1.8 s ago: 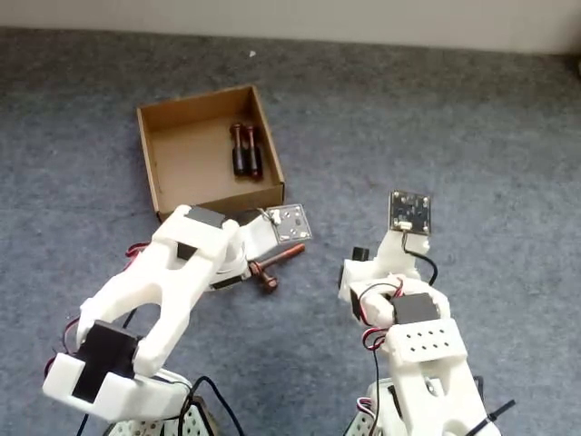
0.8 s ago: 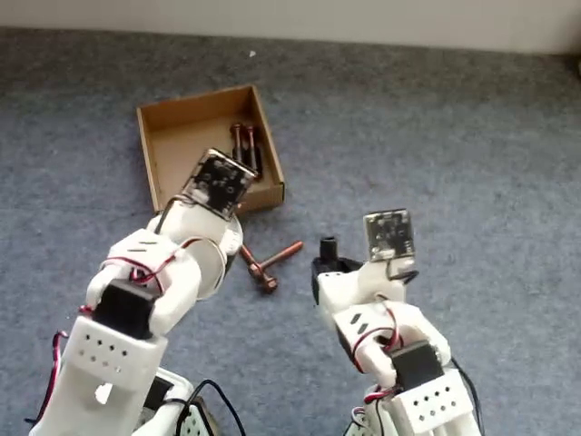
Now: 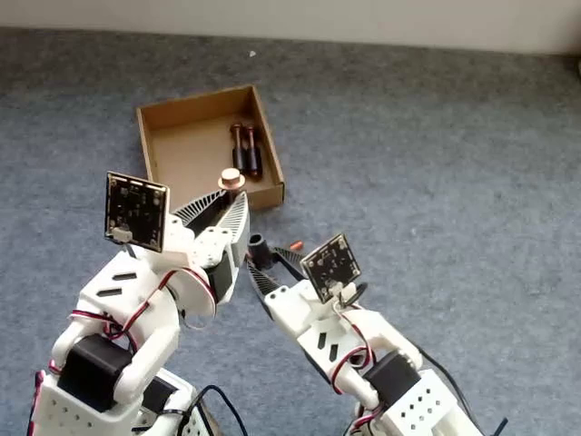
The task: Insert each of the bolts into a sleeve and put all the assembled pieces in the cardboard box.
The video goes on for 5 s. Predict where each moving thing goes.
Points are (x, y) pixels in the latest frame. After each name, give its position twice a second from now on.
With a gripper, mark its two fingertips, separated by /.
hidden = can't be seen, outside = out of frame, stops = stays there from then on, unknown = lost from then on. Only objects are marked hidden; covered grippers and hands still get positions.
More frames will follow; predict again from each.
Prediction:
copper bolt: (232, 192) (232, 193) (238, 196) (253, 225) (276, 242) (268, 205) (223, 154) hidden (227, 172) stops
black sleeve: (261, 251) (253, 250) (253, 251) (258, 245) (277, 245) (269, 209) (224, 156) hidden (227, 170) stops
left gripper: (225, 190)/(245, 192) (225, 190)/(245, 192) (230, 192)/(250, 194) (230, 219)/(268, 226) (150, 229)/(199, 221) (102, 245)/(147, 223) (107, 258)/(148, 235) (80, 265)/(118, 236) (54, 270)/(83, 233) (46, 274)/(75, 236) (46, 274)/(75, 236)
right gripper: (248, 259)/(272, 248) (241, 261)/(264, 243) (242, 260)/(263, 243) (250, 256)/(272, 238) (268, 254)/(290, 242) (259, 217)/(281, 210) (216, 167)/(236, 159) (210, 166)/(241, 157) (159, 221)/(187, 206) (143, 253)/(175, 247) (147, 258)/(177, 256)

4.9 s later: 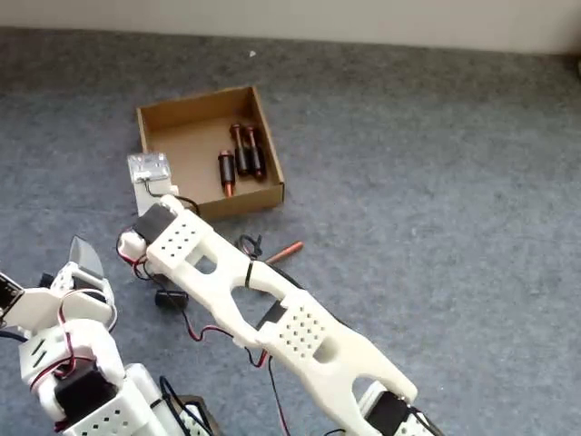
copper bolt: hidden hidden hidden (257, 267) (257, 267) (257, 267) (257, 267) (257, 267) (253, 271) (244, 282) (228, 297)
copper bolt: (276, 258) (276, 258) (276, 258) (276, 258) (276, 258) (276, 258) (276, 258) (276, 258) (272, 261) (262, 269) (241, 278)
left gripper: (46, 274)/(75, 236) (46, 274)/(75, 236) (46, 273)/(75, 235) (49, 269)/(80, 233) (81, 253)/(125, 232) (140, 240)/(182, 232) (174, 235)/(213, 237) (202, 231)/(237, 245) (219, 235)/(248, 256) (221, 251)/(243, 274) (209, 254)/(233, 276)
right gripper: (147, 258)/(178, 256) (149, 260)/(173, 255) (150, 255)/(171, 249) (149, 235)/(169, 229) (228, 229)/(249, 223) (331, 250)/(353, 246) (360, 259)/(382, 256) (369, 263)/(392, 263) (375, 265)/(398, 266) stops

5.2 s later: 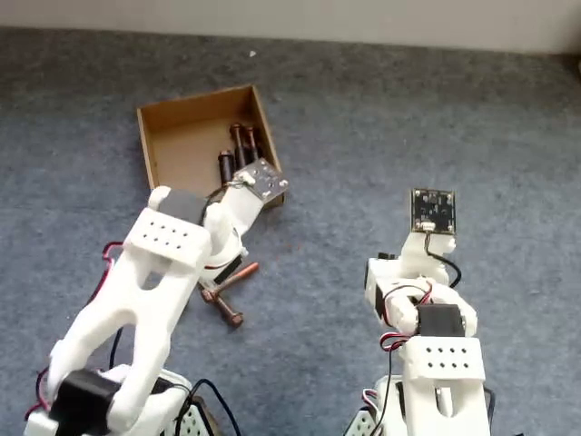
copper bolt: (221, 303) (221, 303) (221, 303) (221, 303) (228, 298) (234, 294) hidden hidden (212, 221) (205, 211) (205, 201)
black sleeve: (387, 261) (387, 261) (387, 261) (387, 261) (387, 261) (387, 261) (387, 261) (381, 260) (355, 255) (318, 251) (283, 251)
left gripper: (202, 254)/(229, 275) (198, 272)/(223, 297) (202, 272)/(216, 303) (209, 277)/(210, 309) (223, 282)/(216, 308) (231, 285)/(227, 300) (217, 268)/(218, 282) (205, 250)/(213, 262) (203, 228)/(220, 236) (196, 207)/(218, 211) (196, 195)/(220, 197)
right gripper: (375, 265)/(398, 266) (375, 265)/(398, 266) (375, 265)/(398, 266) (375, 265)/(398, 266) (375, 265)/(398, 266) (375, 265)/(398, 266) (375, 265)/(398, 266) (370, 264)/(392, 264) (343, 255)/(366, 252) (304, 251)/(328, 245) (268, 251)/(293, 240)

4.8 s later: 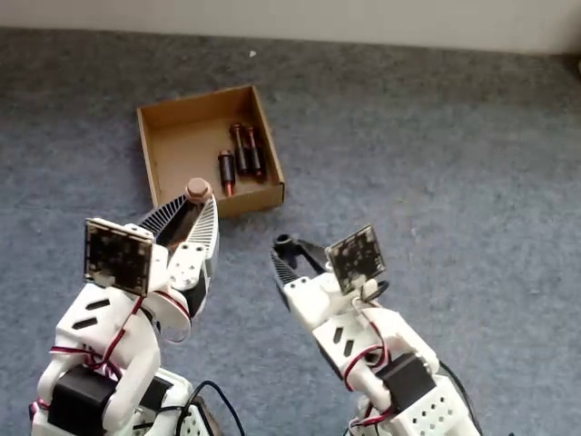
copper bolt: (198, 200) (216, 202) (234, 205) (249, 207) (247, 210) (240, 217) (245, 221) (264, 229) (280, 252) (268, 225) (241, 160)
black sleeve: (286, 251) (278, 251) (270, 251) (260, 253) (255, 256) (255, 255) (255, 248) (266, 239) (281, 255) (270, 230) (242, 165)
left gripper: (189, 194)/(212, 196) (207, 196)/(231, 199) (224, 198)/(249, 202) (239, 200)/(263, 204) (237, 203)/(262, 207) (228, 209)/(254, 211) (233, 213)/(258, 216) (217, 213)/(252, 223) (158, 230)/(202, 233) (124, 243)/(168, 236) (118, 245)/(162, 235)
right gripper: (271, 251)/(297, 241) (264, 252)/(288, 239) (257, 254)/(279, 237) (247, 258)/(268, 239) (243, 261)/(264, 243) (242, 259)/(262, 241) (244, 255)/(264, 235) (253, 243)/(279, 225) (267, 255)/(292, 242) (256, 230)/(279, 218) (229, 166)/(252, 154)

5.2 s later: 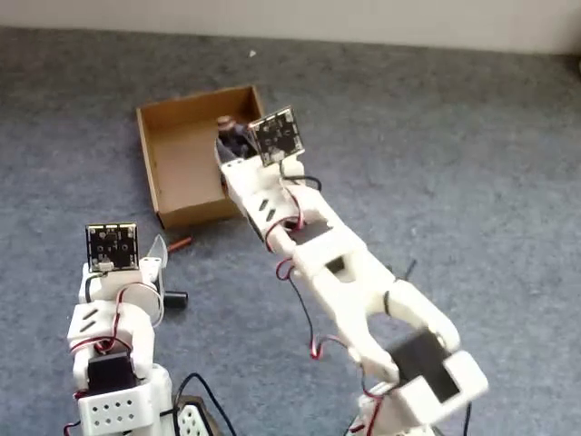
copper bolt: (230, 134) (232, 145) (234, 164) stops
black sleeve: (231, 140) (233, 145) hidden (243, 180) stops
left gripper: (116, 245)/(160, 234) (116, 245)/(160, 234) (108, 248)/(151, 236) (64, 268)/(99, 245) (25, 293)/(48, 256) stops
right gripper: (218, 141)/(241, 129) (215, 140)/(247, 132) (223, 147)/(257, 138) (221, 198)/(254, 185) (170, 271)/(199, 253) (161, 297)/(188, 277) (163, 307)/(186, 284) (176, 305)/(192, 284) (209, 297)/(226, 277) (206, 301)/(224, 279) (194, 309)/(212, 283)

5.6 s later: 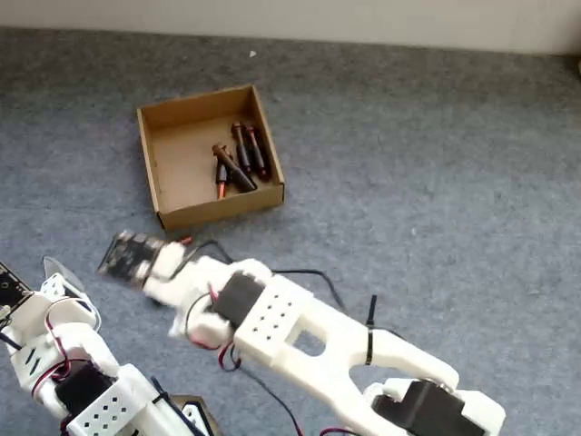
left gripper: (23, 294)/(45, 257) (23, 294)/(45, 257) (22, 294)/(44, 257) (22, 294)/(44, 256) (10, 294)/(30, 262) (2, 304)/(17, 271) (0, 311)/(10, 277) stops
right gripper: (180, 318)/(198, 289) (164, 310)/(178, 280) (161, 307)/(172, 277) (166, 306)/(175, 279) (166, 304)/(173, 278) (160, 305)/(168, 280) (159, 306)/(167, 281) (165, 305)/(172, 283) (182, 298)/(190, 279) (234, 273)/(249, 259) (260, 272)/(277, 260)

